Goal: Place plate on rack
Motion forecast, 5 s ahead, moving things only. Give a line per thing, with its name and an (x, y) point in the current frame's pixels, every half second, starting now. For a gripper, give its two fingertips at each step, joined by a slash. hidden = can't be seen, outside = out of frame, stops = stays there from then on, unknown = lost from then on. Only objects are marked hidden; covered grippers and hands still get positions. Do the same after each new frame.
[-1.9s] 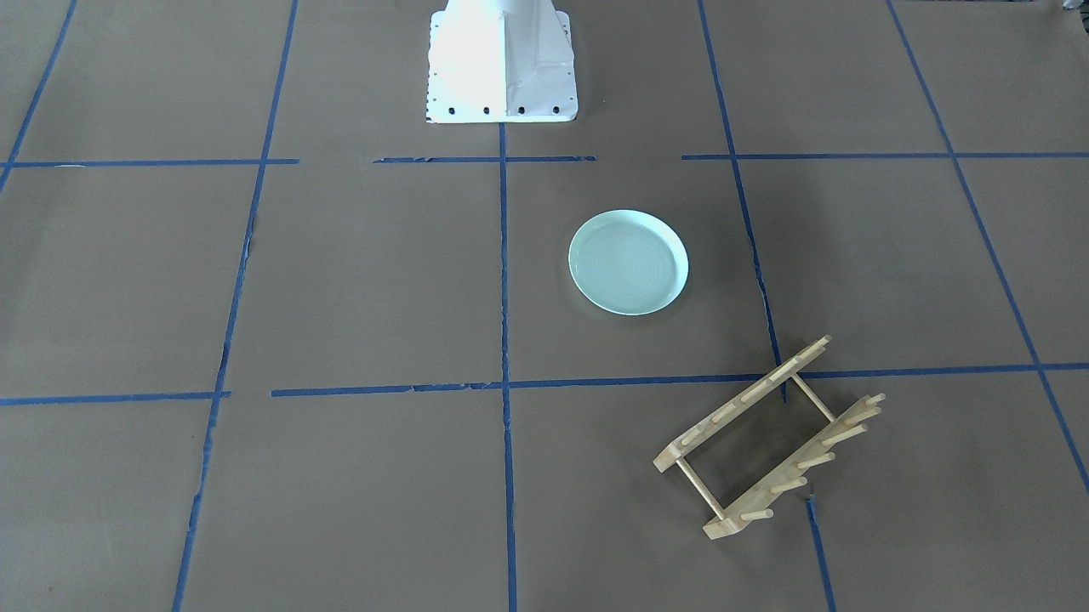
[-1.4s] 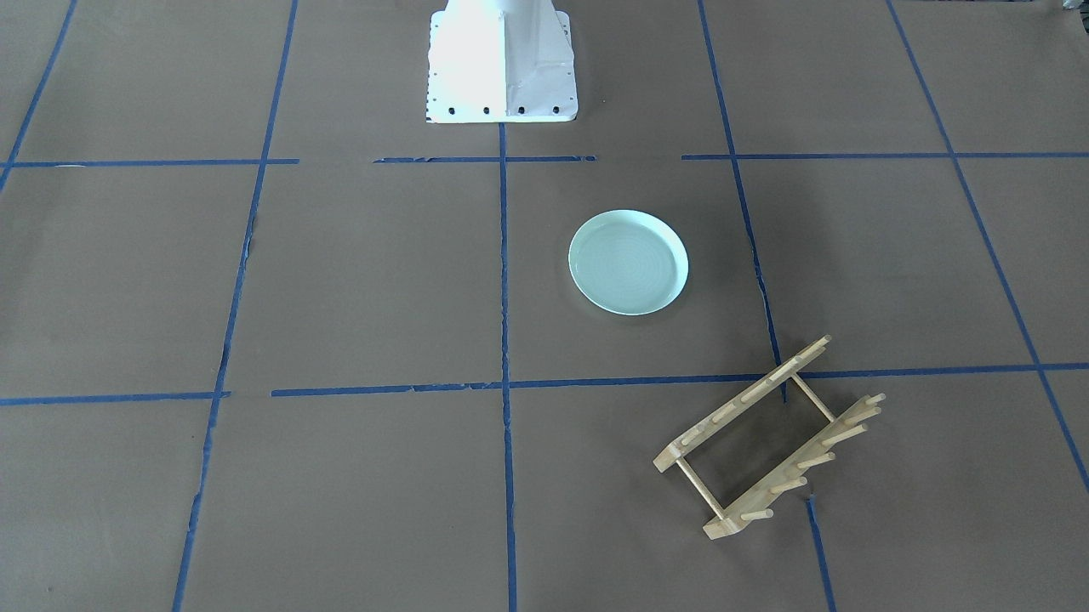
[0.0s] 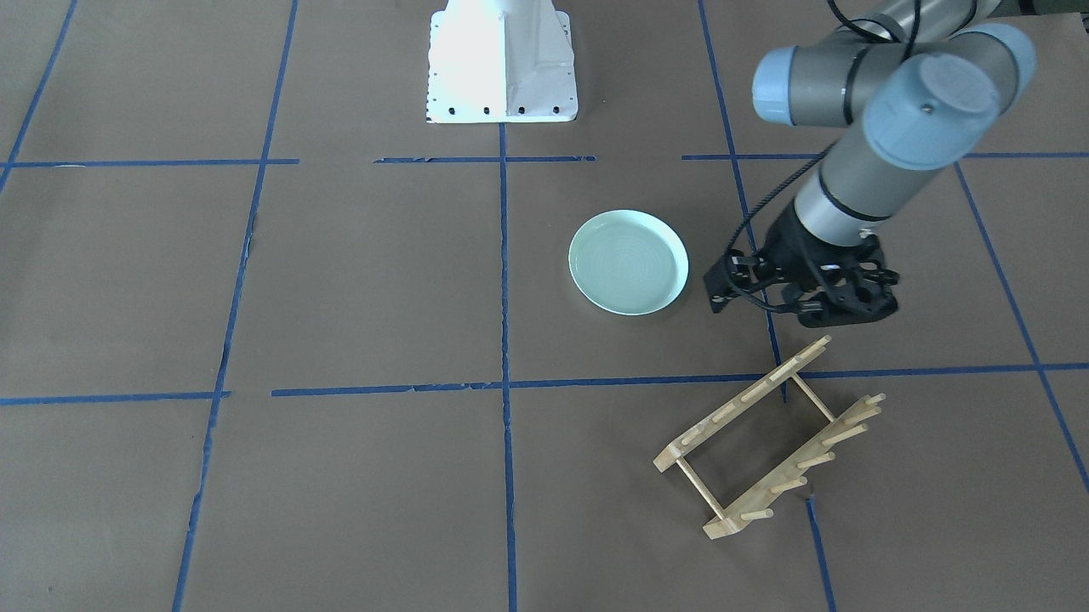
pale mint plate: (628, 262) (628, 262) (628, 262) (628, 262) (628, 262) (628, 262) (629, 262) (630, 263) (633, 268) (670, 280) (715, 325)
robot's left gripper: (783, 302)/(717, 307) (642, 295)/(583, 317) (624, 277)/(572, 304) (619, 277)/(568, 304) (621, 285)/(569, 310) (612, 294)/(566, 312) (603, 292)/(573, 304) (593, 290)/(583, 294) (580, 284)/(579, 285) (608, 271)/(606, 272) (662, 255)/(660, 255)

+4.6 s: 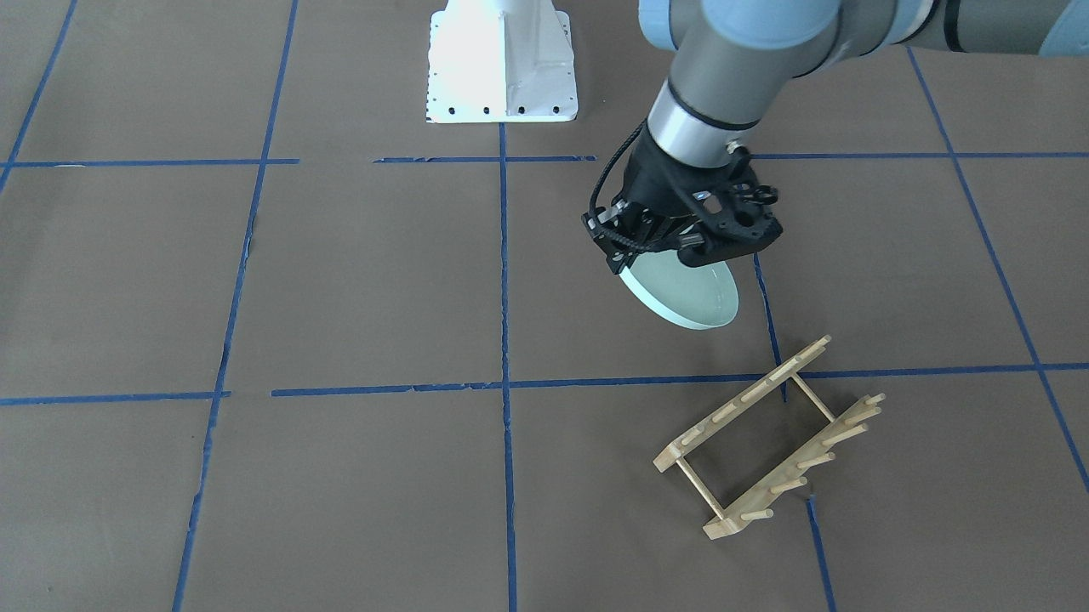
pale mint plate: (677, 282) (724, 334) (770, 387) (812, 433) (844, 464) (841, 467) (820, 456) (800, 446) (785, 449) (769, 452) (754, 456)
robot's left gripper: (618, 268)/(616, 268) (673, 259)/(670, 259) (719, 346)/(718, 346) (813, 411)/(813, 411) (869, 440)/(869, 440) (823, 442)/(823, 441) (797, 431)/(797, 430) (809, 422)/(809, 422) (801, 416)/(801, 416) (774, 413)/(774, 413) (786, 424)/(786, 423)

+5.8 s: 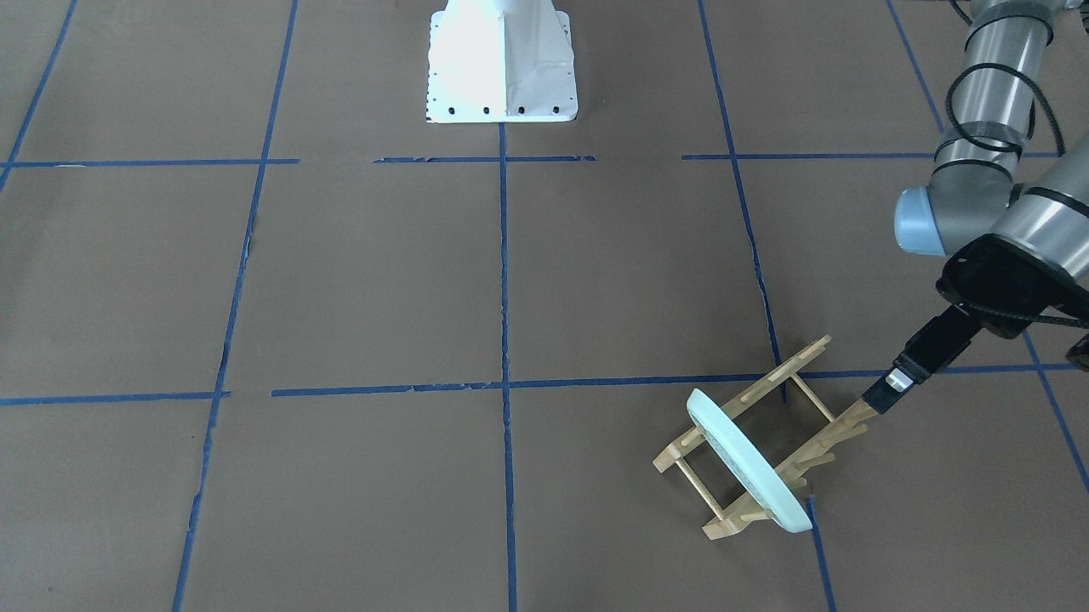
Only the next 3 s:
robot's left gripper: (872, 407)/(867, 409) (974, 381)/(928, 373) outside/(1060, 341) outside outside outside outside

